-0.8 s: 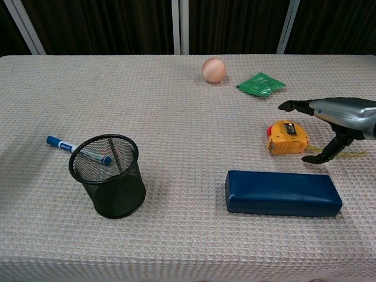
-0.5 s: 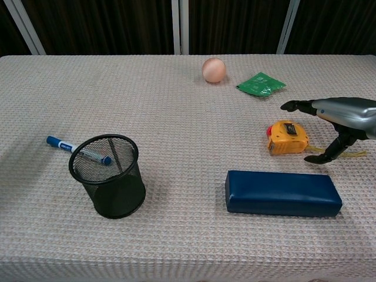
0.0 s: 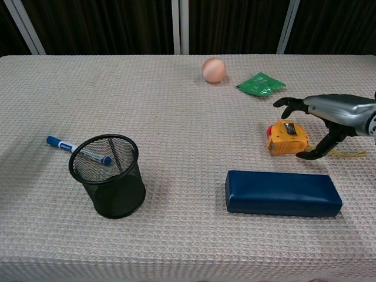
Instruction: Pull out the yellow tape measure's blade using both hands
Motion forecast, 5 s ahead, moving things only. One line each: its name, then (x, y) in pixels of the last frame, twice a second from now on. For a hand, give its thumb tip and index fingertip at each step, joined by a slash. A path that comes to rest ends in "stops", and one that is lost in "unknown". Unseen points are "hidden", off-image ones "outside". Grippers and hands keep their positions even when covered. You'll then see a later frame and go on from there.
yellow tape measure: (287, 137) (286, 139) (283, 117) (268, 89) (206, 40) (163, 26) (155, 33) (154, 37) (154, 38) stops
left robot hand: outside outside outside outside outside (146, 1)/(147, 0) (148, 8)/(145, 4) (147, 15)/(145, 8) (144, 18)/(145, 11) (145, 11)/(144, 6) outside
right robot hand: (297, 155)/(274, 105) (293, 151)/(277, 122) (287, 130)/(275, 99) (271, 103)/(265, 72) (205, 52)/(213, 28) (159, 38)/(171, 19) (151, 43)/(164, 25) (149, 47)/(163, 28) (149, 49)/(162, 30) stops

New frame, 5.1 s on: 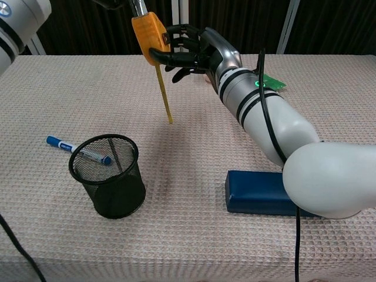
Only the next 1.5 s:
yellow tape measure: (151, 38) (169, 39) (183, 41) (190, 44)
right robot hand: (149, 51)/(162, 31) (171, 51)/(179, 31) (189, 52)/(194, 34) (196, 55)/(200, 38)

